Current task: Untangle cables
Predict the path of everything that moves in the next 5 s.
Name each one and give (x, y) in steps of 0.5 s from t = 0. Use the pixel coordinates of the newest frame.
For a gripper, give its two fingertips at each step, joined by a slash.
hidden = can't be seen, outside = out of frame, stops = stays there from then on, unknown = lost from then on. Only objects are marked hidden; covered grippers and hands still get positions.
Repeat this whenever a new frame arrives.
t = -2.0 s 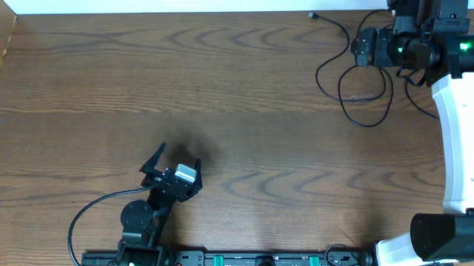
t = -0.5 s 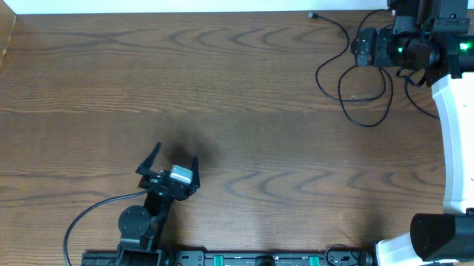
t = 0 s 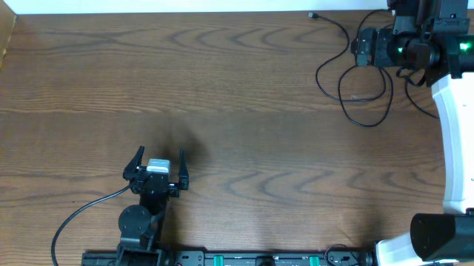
robot's right gripper: (353, 46)/(394, 47) (353, 46)/(394, 47) (353, 46)/(394, 47) (353, 46)/(394, 47) (354, 46)/(396, 47) (336, 54)/(376, 51) (332, 74)/(370, 71) (332, 92)/(370, 90) (339, 117)/(377, 115) (343, 135)/(381, 134) (344, 142)/(383, 141)

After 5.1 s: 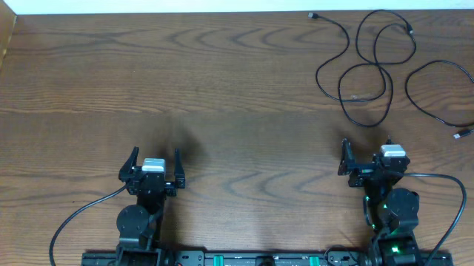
robot's right gripper: (345, 142)/(384, 141) (346, 150)/(385, 150) (349, 149)/(390, 148) (354, 148)/(395, 148) stops

